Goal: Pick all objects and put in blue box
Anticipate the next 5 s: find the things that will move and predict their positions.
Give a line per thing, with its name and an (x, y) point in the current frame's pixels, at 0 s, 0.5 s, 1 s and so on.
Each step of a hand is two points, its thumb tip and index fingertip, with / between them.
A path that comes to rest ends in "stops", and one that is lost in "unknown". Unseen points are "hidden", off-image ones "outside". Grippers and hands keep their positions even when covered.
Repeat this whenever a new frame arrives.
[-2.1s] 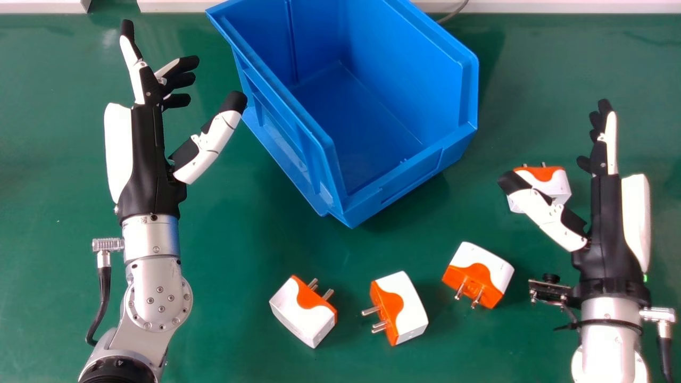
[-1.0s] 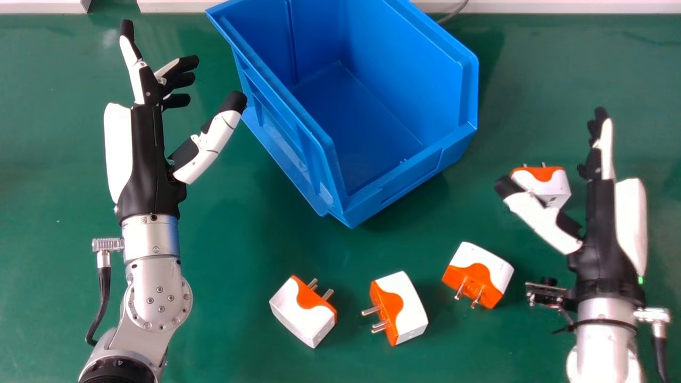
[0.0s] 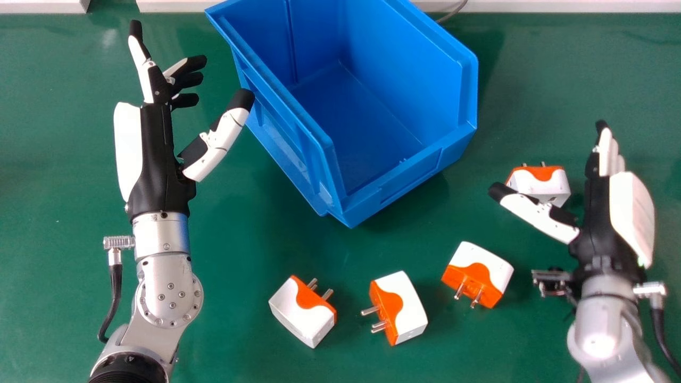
white and orange plug adapter: (539, 187) (539, 187) (537, 187) (534, 187) (534, 187) (534, 187) (535, 186) (537, 186) (546, 188) (552, 180) (585, 121)
right robot hand: (493, 188)/(600, 123) (475, 191)/(571, 103) (475, 206)/(560, 114) (473, 209)/(548, 110) (474, 209)/(547, 116) (475, 208)/(549, 116) (478, 206)/(545, 116) (483, 203)/(538, 122) (494, 197)/(518, 159) (501, 188)/(526, 149) (533, 125)/(565, 81)

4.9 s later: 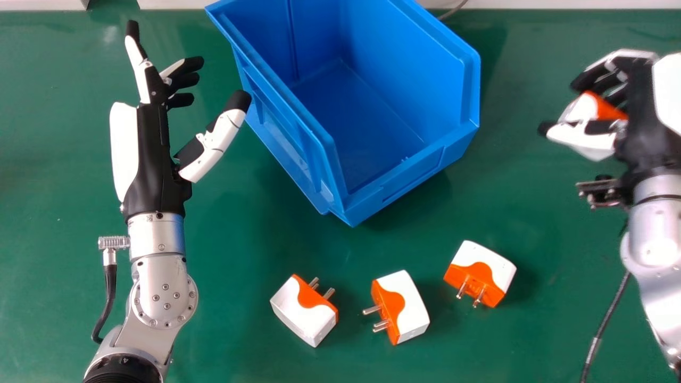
white and orange plug adapter: (594, 126) (529, 90) (465, 55) (416, 55) (380, 67) (361, 96) (358, 102) stops
white and orange plug adapter: (399, 307) (399, 307) (399, 307) (399, 307) (399, 307) (399, 307) (399, 307) (399, 307) (399, 307) (389, 290) (396, 293)
left robot hand: (244, 95)/(132, 22) (254, 93)/(144, 22) (265, 91)/(155, 21) (264, 92)/(154, 23) (264, 93)/(153, 25) (263, 93)/(153, 25) (263, 93)/(152, 24) (262, 90)/(150, 22) (256, 87)/(146, 20) (254, 85)/(143, 18) (252, 86)/(140, 18)
right robot hand: (542, 129)/(575, 86) (477, 103)/(504, 49) (412, 78)/(434, 13) (379, 81)/(386, 23) (357, 84)/(352, 30) (351, 88)/(339, 31) (350, 55)/(346, 0) (396, 198)/(484, 0) (414, 322)/(475, 169) (428, 311)/(465, 184) (448, 312)/(468, 183)

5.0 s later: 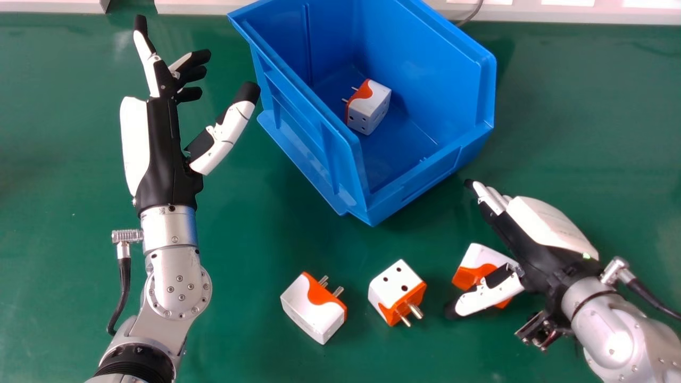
white and orange plug adapter: (487, 276) (490, 273) (498, 265) (504, 273) (500, 255) (490, 234) (485, 220) (440, 98) (384, 12) (375, 19) (365, 33)
right robot hand: (448, 312)/(468, 183) (454, 314)/(467, 188) (465, 295)/(469, 242) (464, 297)/(471, 248) (458, 281)/(472, 228) (450, 256)/(468, 205) (446, 247)/(464, 193) (393, 134)/(419, 75) (344, 47)/(361, 0) (348, 58)/(348, 0) (341, 73)/(333, 12)

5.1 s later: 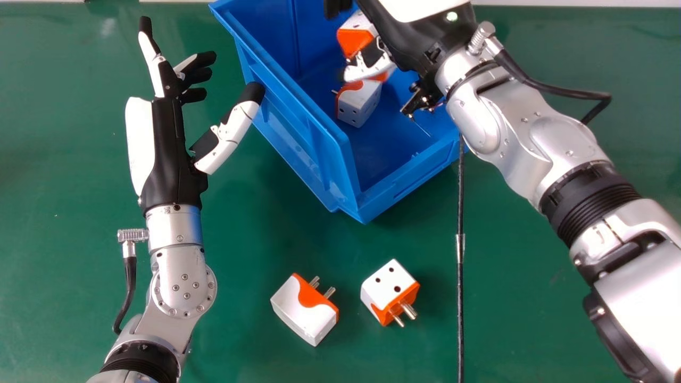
white and orange plug adapter: (362, 36) (355, 102) (349, 156) (346, 158) stops
white and orange plug adapter: (389, 295) (389, 295) (389, 295) (389, 295) (389, 295) (389, 295) (389, 295) (392, 293) (407, 284) (421, 274) (439, 246)
right robot hand: (338, 76)/(330, 15) (332, 73)/(327, 7) (327, 90)/(330, 14) (331, 190)/(356, 85) (335, 290)/(381, 156) (341, 344)/(400, 200) (351, 334)/(401, 205) (368, 333)/(382, 234) (379, 319)/(397, 235) (390, 306)/(412, 236) (404, 274)/(430, 214)

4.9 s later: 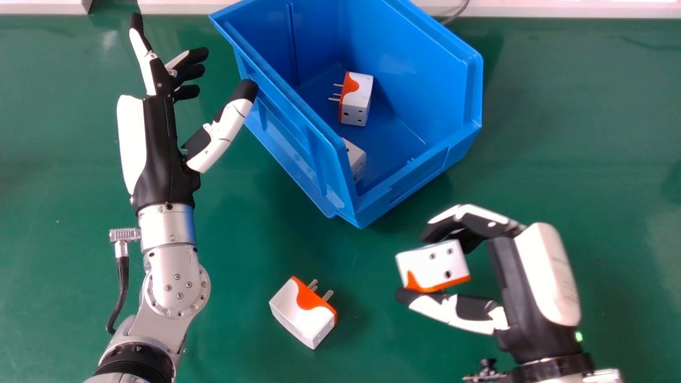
white and orange plug adapter: (356, 97) (356, 97) (356, 97) (356, 97) (356, 97) (342, 80) (342, 76) (338, 81) stops
white and orange plug adapter: (433, 267) (463, 160) (404, 48) (380, 43) (381, 50) (356, 103) (349, 117) (343, 122) stops
right robot hand: (399, 296)/(424, 236) (423, 185)/(457, 124) (372, 83)/(391, 20) (356, 81)/(363, 22) (353, 90)/(362, 30) (356, 82)/(360, 6) (345, 108)/(420, 0) (355, 269)/(437, 116) (344, 363)/(401, 187) (308, 362)/(344, 192) (286, 348)/(308, 198)

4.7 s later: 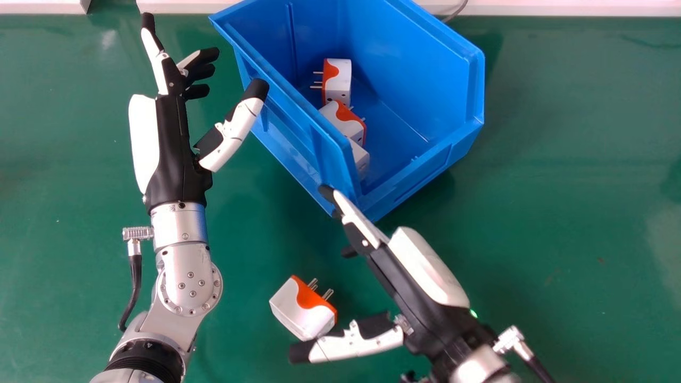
white and orange plug adapter: (304, 311) (304, 311) (304, 311) (304, 311) (304, 311) (304, 311) (304, 311) (298, 319) (298, 319) (388, 230) (486, 85)
right robot hand: (292, 353)/(322, 189) (282, 345)/(298, 203) (280, 355)/(293, 221) (281, 369)/(296, 235) (274, 378)/(285, 245) (273, 377)/(280, 249) (275, 373)/(278, 251) (269, 366)/(272, 290) (269, 367)/(272, 292) (349, 270)/(366, 199) (427, 118)/(479, 59)

